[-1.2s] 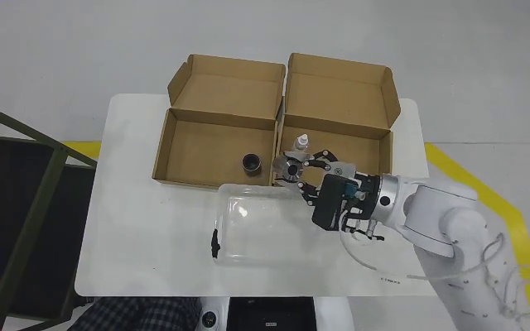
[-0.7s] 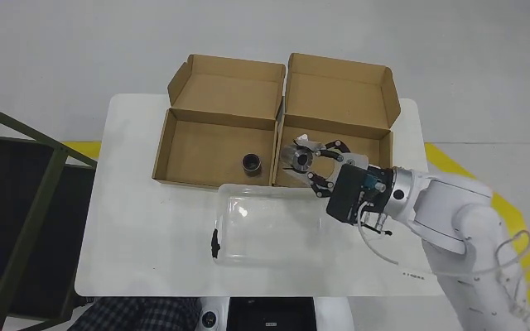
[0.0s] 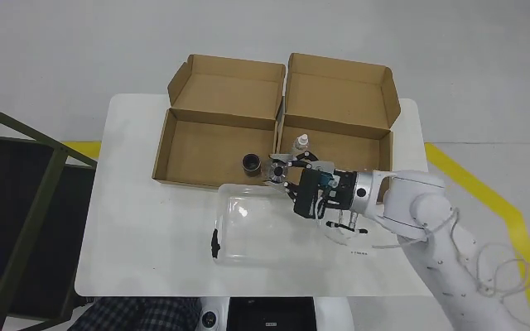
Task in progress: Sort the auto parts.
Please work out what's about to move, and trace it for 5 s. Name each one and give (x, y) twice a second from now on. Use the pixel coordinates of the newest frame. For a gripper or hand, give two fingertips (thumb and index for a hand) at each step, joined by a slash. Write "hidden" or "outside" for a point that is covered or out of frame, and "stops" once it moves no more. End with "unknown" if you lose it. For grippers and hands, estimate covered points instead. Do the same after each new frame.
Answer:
silver metal bushing: (277, 171) (261, 175) hidden hidden hidden hidden hidden hidden (225, 173) stops
white handheld controller: hidden hidden (46, 319) (54, 311) (58, 306) (51, 312) (43, 320) (34, 329) hidden hidden hidden
human hand: outside outside (66, 307)/(23, 325) (76, 300)/(34, 314) (78, 295)/(39, 308) outside outside outside outside outside outside
robot's right gripper: (265, 179)/(269, 161) (243, 180)/(246, 164) (226, 171)/(229, 156) (218, 173)/(221, 160) (216, 174)/(218, 162) (217, 177)/(219, 160) (213, 173)/(217, 150) (211, 182)/(216, 152) (236, 206)/(250, 146) (282, 200)/(306, 147) (327, 197)/(362, 152)

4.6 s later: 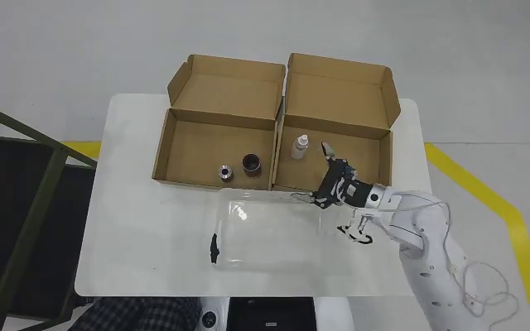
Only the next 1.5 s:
robot's right gripper: (291, 199)/(317, 146) (333, 198)/(371, 155) (368, 205)/(415, 171) (380, 210)/(429, 178)

